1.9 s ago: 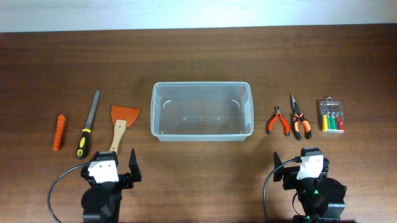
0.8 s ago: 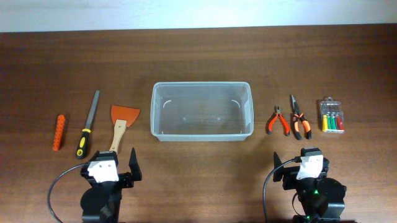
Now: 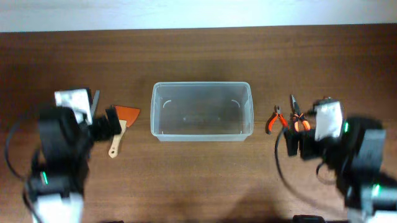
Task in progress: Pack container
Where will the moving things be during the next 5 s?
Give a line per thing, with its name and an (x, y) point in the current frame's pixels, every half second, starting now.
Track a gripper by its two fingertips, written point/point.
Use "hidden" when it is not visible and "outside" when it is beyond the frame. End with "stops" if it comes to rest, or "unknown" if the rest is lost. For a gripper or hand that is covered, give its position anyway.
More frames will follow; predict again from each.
orange scraper with wooden handle: (122, 126) (122, 126) (122, 126) (119, 126) (116, 121) (145, 59) (203, 95) (197, 112) stops
robot's left gripper: (76, 112)/(112, 107) (92, 123)/(122, 118) (99, 125)/(127, 127) (106, 126)/(125, 130) (110, 124)/(116, 125) (134, 56)/(141, 60) (200, 88)/(201, 96) (196, 95)/(199, 120) (156, 67)/(177, 91) (73, 99)/(102, 101) (80, 132)/(104, 133)
robot's right gripper: (285, 129)/(319, 122) (280, 107)/(311, 108) (284, 108)/(313, 114) (284, 108)/(313, 115) (284, 108)/(313, 115) (284, 109)/(313, 116) (284, 109)/(313, 117) (284, 112)/(313, 119) stops

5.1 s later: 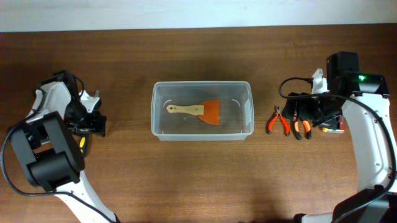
file with black and yellow handle: (87, 126) (87, 126) (87, 119) (86, 109) (167, 92) (200, 88) (200, 94) (200, 100) stops
orange bit holder strip: hidden hidden hidden (59, 132) (59, 132) hidden hidden hidden hidden (60, 128) (66, 109)
robot's left gripper: (82, 134)/(104, 135) (81, 137)/(95, 137) (85, 136)/(90, 136) (83, 117)/(86, 117) (160, 67)/(162, 70) (190, 89)/(190, 92) (184, 87)/(186, 115) (95, 84)/(123, 101) (26, 110)/(57, 109) (48, 127)/(71, 126) (53, 128)/(70, 128)

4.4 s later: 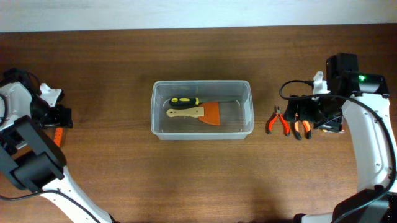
orange bit holder strip: (59, 132) (65, 113) (71, 94) (98, 80) (189, 88) (185, 120) (184, 134) stops
robot's left gripper: (47, 126)/(71, 125) (52, 128)/(70, 127) (63, 129)/(65, 129) (98, 53)/(101, 55) (202, 92)/(202, 95) (192, 123)/(192, 129) (186, 68)/(200, 95) (68, 39)/(106, 42) (5, 75)/(41, 61) (1, 77)/(36, 63) (1, 77)/(36, 63)
robot's right gripper: (285, 117)/(316, 125) (285, 117)/(316, 125) (286, 118)/(316, 126) (286, 119)/(317, 127) (306, 117)/(335, 133) (318, 119)/(345, 138) (317, 116)/(342, 133) (285, 112)/(311, 116) (278, 124)/(293, 125) (278, 121)/(291, 121) (279, 125)/(289, 124)

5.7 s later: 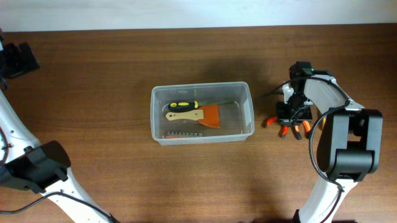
small red cutting pliers: (280, 122) (264, 94) (221, 90) (216, 106) (216, 113) (219, 117) stops
robot's right gripper: (284, 125)/(285, 125) (282, 78)/(283, 78) (222, 87)/(223, 87) (223, 109)/(224, 109) (221, 111)/(226, 113) (240, 89)/(269, 93) (324, 82)/(359, 92) (297, 116)/(316, 120) (286, 132)/(303, 136) (290, 128)/(302, 130) (295, 126)/(297, 126)

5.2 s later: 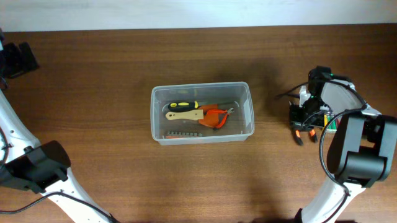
orange and black needle-nose pliers: (302, 125) hidden (177, 113) (183, 122) (187, 128) stops
clear case of colourful screwdrivers: (332, 116) hidden (332, 116) (332, 116) (332, 116) (332, 116) (332, 116) (332, 116) (332, 116) (328, 104) (302, 83)
robot's right gripper: (295, 131)/(295, 131) (285, 87)/(286, 87) (194, 106)/(194, 106) (189, 133)/(190, 128) (229, 92)/(242, 79) (334, 78)/(367, 86) (323, 101)/(351, 108) (317, 110)/(344, 116) (321, 111)/(338, 115) (316, 115)/(331, 120) (291, 64)/(310, 64)

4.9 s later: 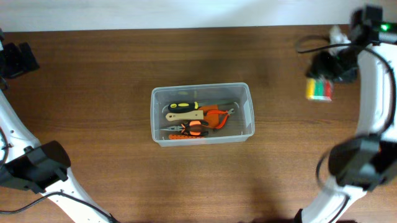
clear case of colourful screwdrivers: (321, 82) (229, 86) (218, 107) (219, 115) stops
robot's right gripper: (307, 75)/(325, 78) (213, 83)/(225, 70) (205, 116)/(213, 98) (211, 101)/(229, 76) (266, 73)/(313, 37) (371, 116)/outside (318, 146)/(367, 138) (277, 156)/(310, 149) (272, 159)/(303, 152) stops

